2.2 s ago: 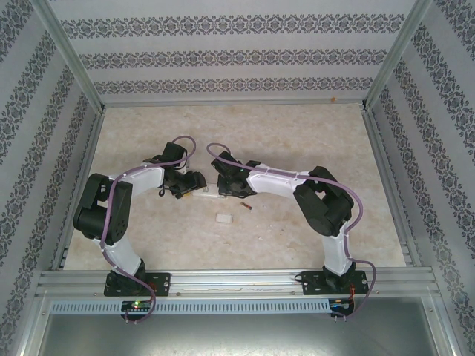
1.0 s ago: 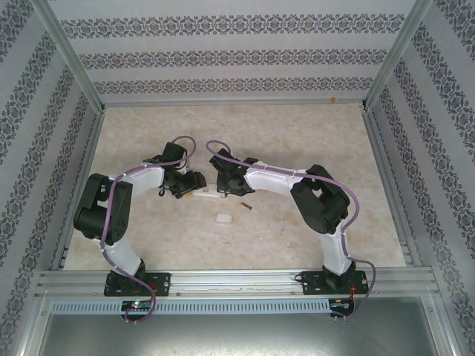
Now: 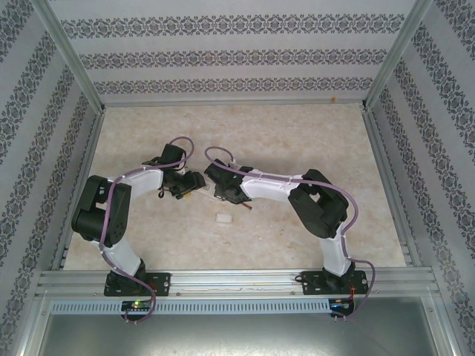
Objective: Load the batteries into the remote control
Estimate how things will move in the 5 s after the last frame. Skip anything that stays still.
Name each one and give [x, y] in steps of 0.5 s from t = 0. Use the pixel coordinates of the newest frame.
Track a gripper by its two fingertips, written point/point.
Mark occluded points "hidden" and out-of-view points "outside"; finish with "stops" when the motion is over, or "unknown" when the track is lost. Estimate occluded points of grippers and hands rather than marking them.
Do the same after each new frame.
small red and black battery: [246, 205] [246, 205] [246, 205] [246, 205] [251, 206] [250, 207] [249, 207] hidden hidden hidden [226, 194]
robot's left gripper: [191, 192]/[203, 186] [186, 187]/[202, 179] [185, 188]/[202, 180] stops
robot's right gripper: [227, 193]/[229, 193] [228, 187]/[232, 187] [236, 189]/[245, 187] [240, 207]/[248, 203] [254, 203]/[257, 204] [255, 189]/[268, 191] [262, 215]/[260, 197] [259, 212]/[253, 198] [257, 206]/[256, 204] [229, 200]/[229, 200] [226, 192]/[226, 192]

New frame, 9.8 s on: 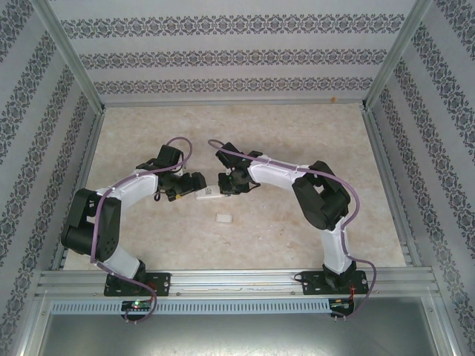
robot's left gripper: [184, 194]/[203, 187] [184, 194]/[203, 187] [184, 194]/[203, 187] [185, 194]/[203, 187] [191, 201]/[206, 196] [190, 201]/[205, 196] [190, 201]/[206, 195] [190, 201]/[206, 195] [189, 200]/[206, 195] [188, 199]/[205, 195] [166, 170]/[192, 165]
robot's right gripper: [225, 191]/[228, 191] [226, 195]/[230, 195] [227, 193]/[230, 194] [226, 192]/[229, 192] [226, 191]/[229, 191] [225, 190]/[230, 190] [229, 186]/[232, 186] [226, 190]/[227, 189] [226, 185]/[230, 184] [222, 193]/[236, 188] [212, 212]/[237, 214]

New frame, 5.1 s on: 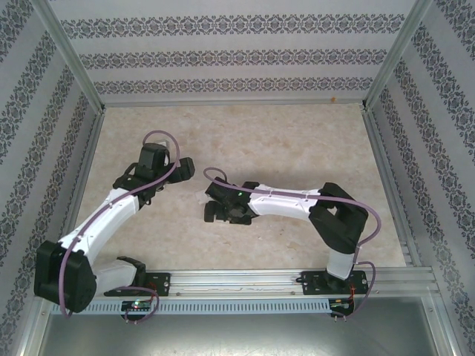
white battery cover: [224, 218] [224, 218] hidden [241, 169] [240, 174] [239, 182] [237, 186] [239, 174] [239, 170] stops
robot's left gripper: [163, 170]/[189, 165] [161, 173]/[186, 168] [171, 170]/[194, 167] [208, 165]/[213, 191] [236, 171]/[233, 192] [239, 183]/[237, 189] [238, 189]/[238, 192] [243, 177]/[243, 177] [241, 174]/[241, 175] [241, 174]/[241, 174] [239, 163]/[240, 183]
robot's right gripper: [212, 216]/[238, 218] [221, 219]/[236, 219] [224, 190]/[238, 190] [239, 174]/[248, 166] [237, 186]/[242, 175] [237, 192]/[241, 182] [249, 173]/[260, 154] [246, 186]/[248, 171] [246, 180]/[249, 164] [244, 177]/[244, 171] [242, 173]/[243, 171]

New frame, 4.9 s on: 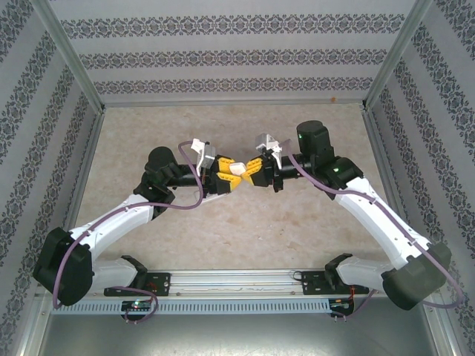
white battery cover: [237, 168] [231, 177] [226, 184] [223, 185] [223, 186] [225, 187] [228, 186] stops
robot's left gripper: [241, 169]/[241, 179] [193, 150]/[213, 165] [174, 185]/[195, 180] [177, 195]/[198, 189] [178, 193]/[199, 187] [178, 192]/[199, 186] [178, 192]/[199, 186] [177, 202]/[198, 195] stops
robot's right gripper: [243, 175]/[243, 173] [236, 175]/[236, 174] [229, 190]/[230, 189] [224, 186]/[225, 185] [224, 189]/[226, 189] [226, 190]/[229, 190] [228, 188]/[235, 188] [230, 181]/[242, 181] [225, 185]/[239, 183] stops

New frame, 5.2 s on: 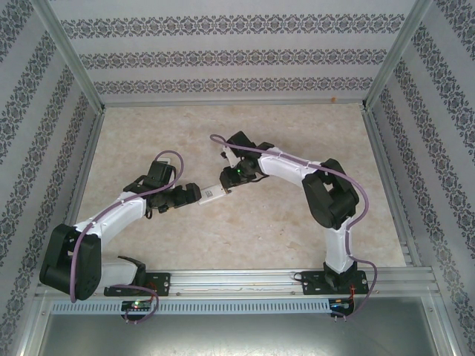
robot's left gripper: [175, 203]/[197, 196] [175, 203]/[198, 196] [175, 203]/[198, 196] [185, 205]/[202, 200] [192, 203]/[206, 199] [194, 202]/[205, 200] [194, 201]/[205, 200] [194, 199]/[205, 198] [190, 195]/[203, 194] [181, 187]/[203, 184] [156, 183]/[174, 173]
robot's right gripper: [225, 184]/[234, 181] [224, 189]/[233, 186] [222, 190]/[234, 187] [229, 179]/[239, 178] [224, 184]/[233, 182] [222, 185]/[231, 183] [219, 185]/[228, 184] [220, 186]/[229, 185] [220, 190]/[231, 190] [210, 187]/[229, 183] [204, 197]/[213, 175]

